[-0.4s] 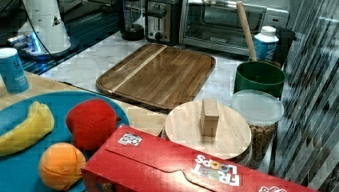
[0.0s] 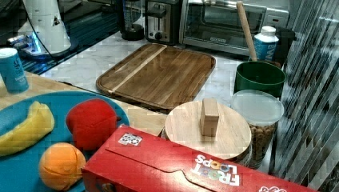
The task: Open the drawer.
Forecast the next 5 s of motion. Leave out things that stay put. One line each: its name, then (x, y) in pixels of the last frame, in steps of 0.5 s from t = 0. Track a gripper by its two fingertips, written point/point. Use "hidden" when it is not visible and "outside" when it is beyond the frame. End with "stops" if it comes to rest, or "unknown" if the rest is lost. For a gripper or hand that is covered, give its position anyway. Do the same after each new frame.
black robot gripper: outside outside (132, 24)/(156, 14) (124, 34)/(148, 23) (115, 48)/(140, 37) (115, 61)/(139, 50) (112, 73)/(134, 61) (107, 84)/(128, 72) (99, 95)/(122, 84) (96, 99)/(122, 92) (96, 99)/(126, 96)

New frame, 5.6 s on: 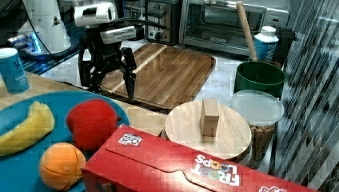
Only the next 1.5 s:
black robot gripper: (97, 99)/(131, 101) (115, 87)/(143, 88) (132, 75)/(156, 75) (147, 65)/(166, 65)

